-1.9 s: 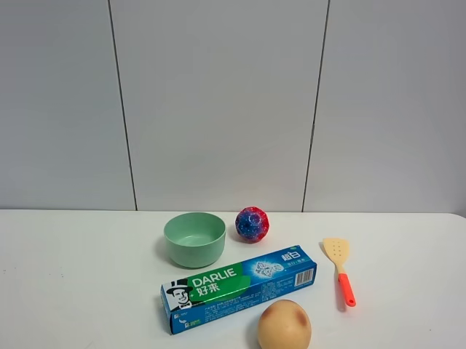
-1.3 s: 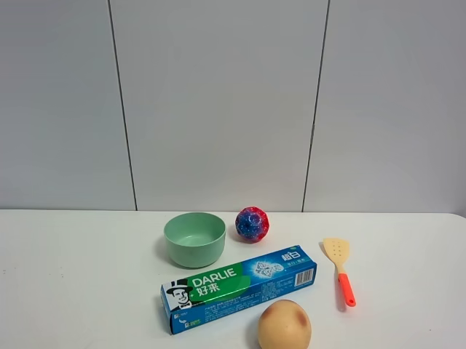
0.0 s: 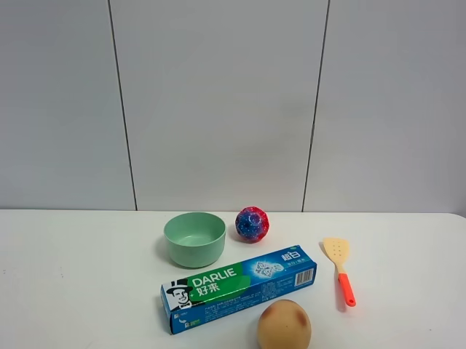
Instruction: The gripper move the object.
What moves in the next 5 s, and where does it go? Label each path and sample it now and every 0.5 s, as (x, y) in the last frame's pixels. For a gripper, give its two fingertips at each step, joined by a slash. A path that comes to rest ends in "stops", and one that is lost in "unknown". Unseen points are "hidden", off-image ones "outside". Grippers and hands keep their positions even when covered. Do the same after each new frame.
black robot gripper: outside outside outside (266, 264)/(277, 254) (283, 335)/(303, 313) (273, 346)/(296, 336) (271, 348)/(295, 346) (269, 348)/(293, 346) (273, 348)/(296, 347) (270, 348)/(294, 346) (273, 348)/(294, 340)

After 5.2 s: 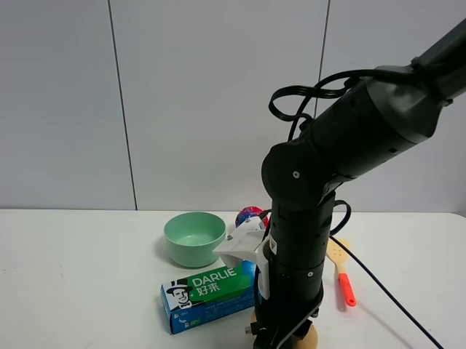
tan potato: (284, 330) (286, 321) (279, 294) (268, 243) (222, 172) (202, 182) (206, 190) (198, 203) (197, 202) (195, 212) (195, 220)
black robot gripper: (275, 348)/(294, 337) (278, 341)/(295, 322) (277, 312)/(288, 290) (265, 260)/(276, 239) (217, 182)/(226, 166) (196, 190)/(206, 176) (202, 201)/(210, 186) (196, 216)/(204, 199) (194, 217)/(204, 199) (195, 226)/(203, 209) (196, 235)/(203, 217)

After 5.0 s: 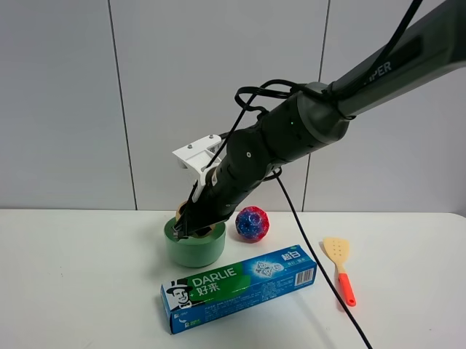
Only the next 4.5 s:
tan potato: (195, 220) (191, 230) (187, 235) stops
black robot gripper: (196, 235)/(203, 217) (189, 200)/(208, 191) (196, 133)/(216, 122) (319, 133)/(329, 128) outside outside outside outside outside outside

